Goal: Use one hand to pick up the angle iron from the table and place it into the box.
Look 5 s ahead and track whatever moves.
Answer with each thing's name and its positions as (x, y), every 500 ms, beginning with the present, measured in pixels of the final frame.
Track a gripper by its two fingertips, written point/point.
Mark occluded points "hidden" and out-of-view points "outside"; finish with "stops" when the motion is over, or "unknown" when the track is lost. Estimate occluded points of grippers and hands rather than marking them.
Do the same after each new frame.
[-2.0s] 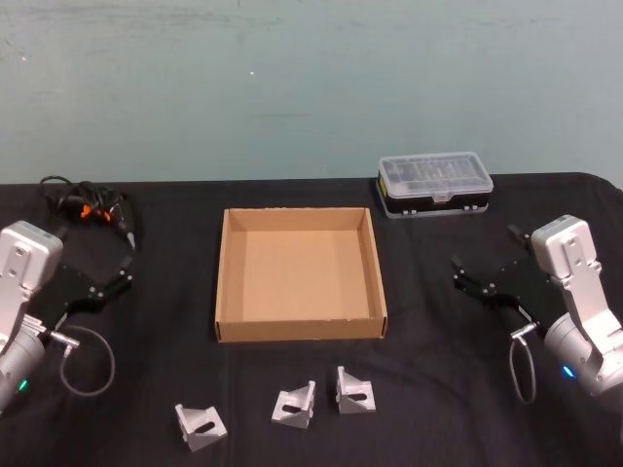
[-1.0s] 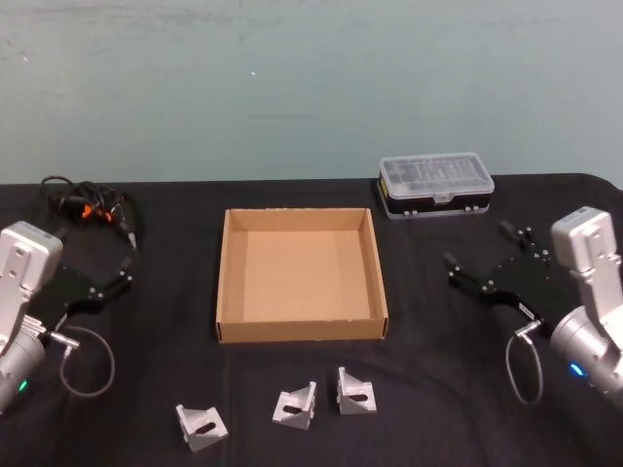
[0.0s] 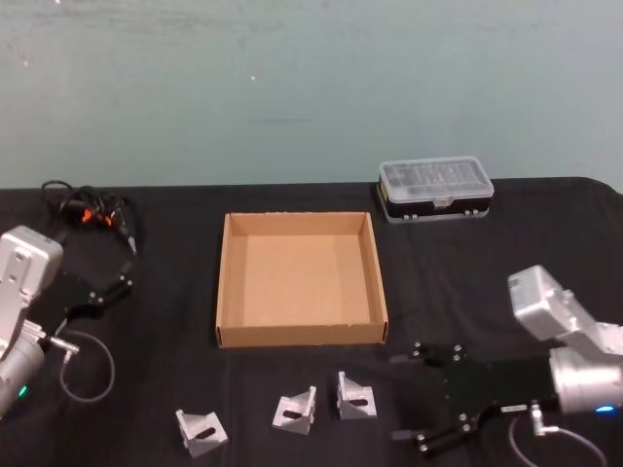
silver angle bracket: (354, 394) (354, 394) (354, 394) (354, 393) (354, 391) (354, 388) (359, 349) (359, 276) (339, 259) (316, 257) (297, 258)
robot's right gripper: (396, 431)/(394, 359) (352, 415)/(357, 350) (346, 415)/(353, 355) (342, 420)/(349, 361) (342, 409)/(346, 371) (343, 404)/(346, 375) (347, 365)/(353, 337) (348, 282)/(359, 258) (320, 249)/(335, 229) (294, 258)/(309, 242) (285, 271)/(300, 254)

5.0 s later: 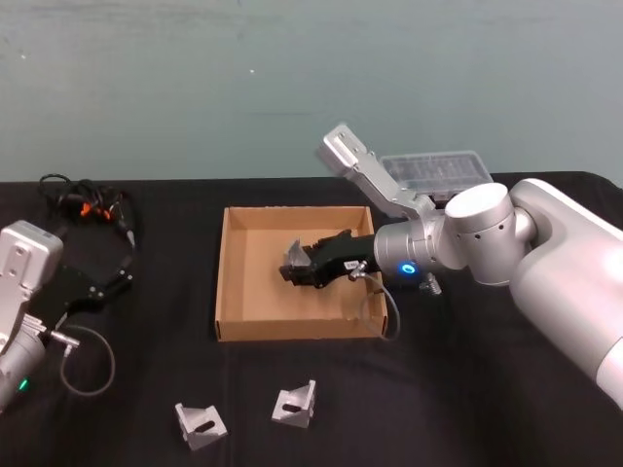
silver angle bracket: (297, 259) (299, 269) (301, 279) stops
robot's right gripper: (285, 271)/(300, 255) (286, 273)/(301, 256) (280, 279)/(306, 249) (278, 281)/(309, 246) (276, 264)/(304, 222) (318, 379)/(335, 321) (322, 437)/(337, 374) (305, 431)/(324, 371) (292, 428)/(314, 370) (285, 432)/(307, 374) (282, 433)/(304, 376)

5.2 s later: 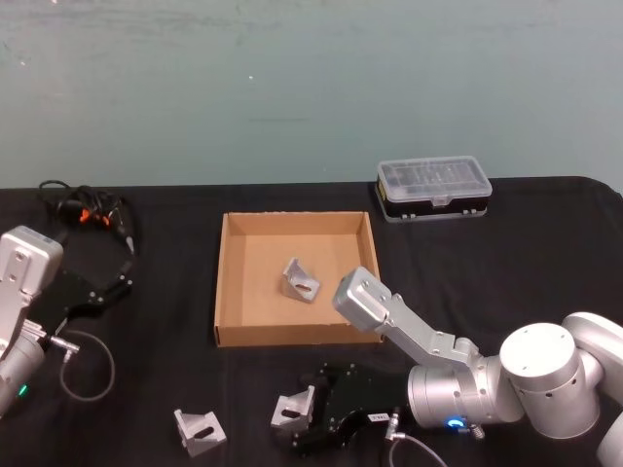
silver angle bracket: (295, 408) (295, 405) (294, 376) (292, 306) (297, 230) (312, 213) (326, 230) (329, 243) (327, 257) stops
robot's right gripper: (282, 432)/(304, 376) (286, 420)/(299, 386) (289, 407)/(299, 381) (285, 319)/(295, 295) (290, 215)/(304, 196) (304, 219)/(320, 203) (317, 239)/(332, 223) (318, 238)/(333, 223) (310, 245)/(339, 216) (309, 248)/(342, 214) (292, 221)/(326, 184)

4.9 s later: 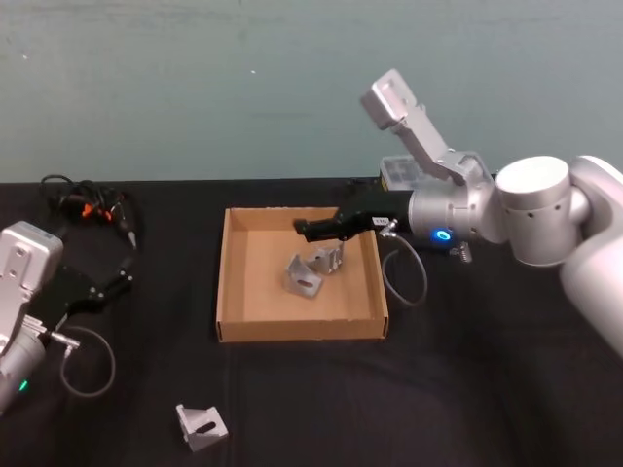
silver angle bracket: (201, 429) (201, 429) (201, 429) (201, 429) (201, 429) (201, 429) (200, 428) (198, 427) (197, 424) (203, 388) (241, 311)
robot's right gripper: (297, 225)/(332, 190) (277, 255)/(305, 208) (260, 373)/(268, 305) (239, 454)/(229, 382) (204, 462)/(192, 392) (188, 460)/(178, 393) (181, 460)/(175, 395) (180, 456)/(174, 399) (178, 443)/(175, 412) (179, 423)/(178, 390) (216, 307)/(225, 278)

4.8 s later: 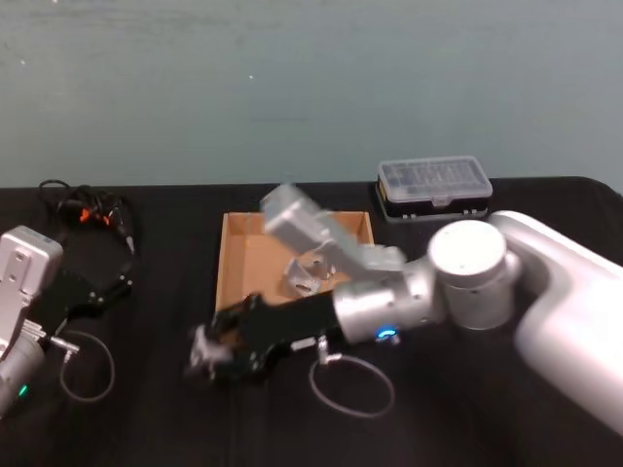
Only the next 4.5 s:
silver angle bracket: (210, 352) (288, 250) (317, 245) (327, 261) (336, 276) (338, 281) (341, 297) stops
robot's right gripper: (191, 366)/(194, 334) (265, 252)/(280, 231) (299, 247)/(315, 229) (316, 271)/(332, 253) (318, 285)/(334, 268) (320, 289)/(336, 272) (314, 294)/(340, 265) (303, 281)/(336, 243) (338, 246)/(378, 209) (391, 251)/(438, 221)

